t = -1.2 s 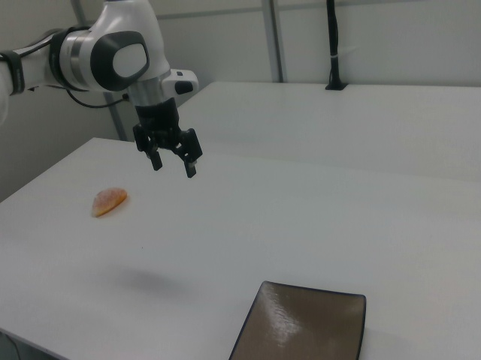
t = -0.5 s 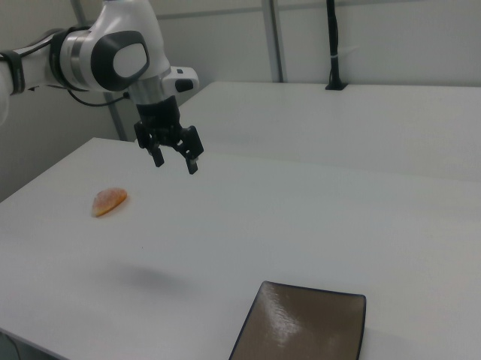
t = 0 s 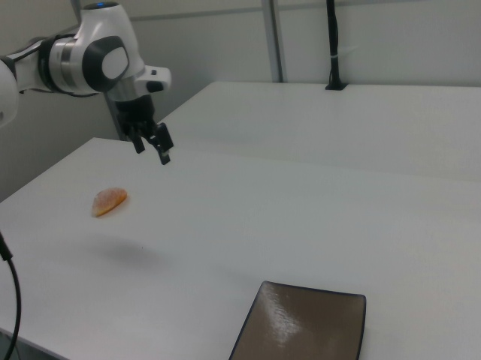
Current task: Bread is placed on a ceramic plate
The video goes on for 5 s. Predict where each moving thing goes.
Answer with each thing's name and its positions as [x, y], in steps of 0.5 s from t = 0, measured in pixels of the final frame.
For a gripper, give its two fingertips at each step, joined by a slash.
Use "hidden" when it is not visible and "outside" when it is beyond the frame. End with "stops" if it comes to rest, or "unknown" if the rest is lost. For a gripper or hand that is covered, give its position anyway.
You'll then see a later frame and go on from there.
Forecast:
orange-brown bread: [109, 202] [109, 202] [109, 202] [110, 203] [112, 203] [120, 187] [148, 179] [197, 187] [237, 222] [275, 261] [287, 287]
gripper: [167, 163]/[143, 153] [123, 168]/[103, 158] [100, 186]/[81, 178] [114, 198]/[96, 191] [117, 203]/[101, 197] [117, 197]/[110, 194] [149, 173]/[142, 172] [200, 185]/[190, 185] [249, 218]/[236, 218] [293, 261]/[277, 262] [290, 296]/[272, 295]

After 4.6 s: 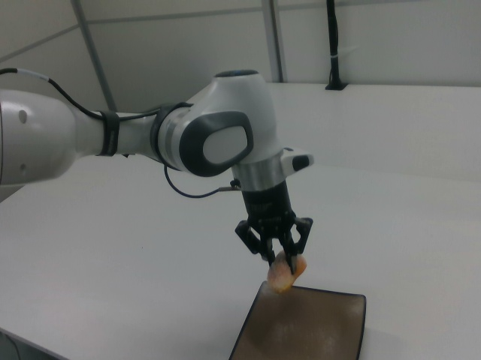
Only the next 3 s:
orange-brown bread: [286, 272] [287, 294] [288, 316] [289, 333] stops
gripper: [293, 271]/[277, 271] [289, 300]/[270, 298] [300, 300]/[254, 296] [296, 259]/[254, 249] [244, 187]/[205, 173] [180, 157]/[146, 148] [169, 158]/[136, 150]

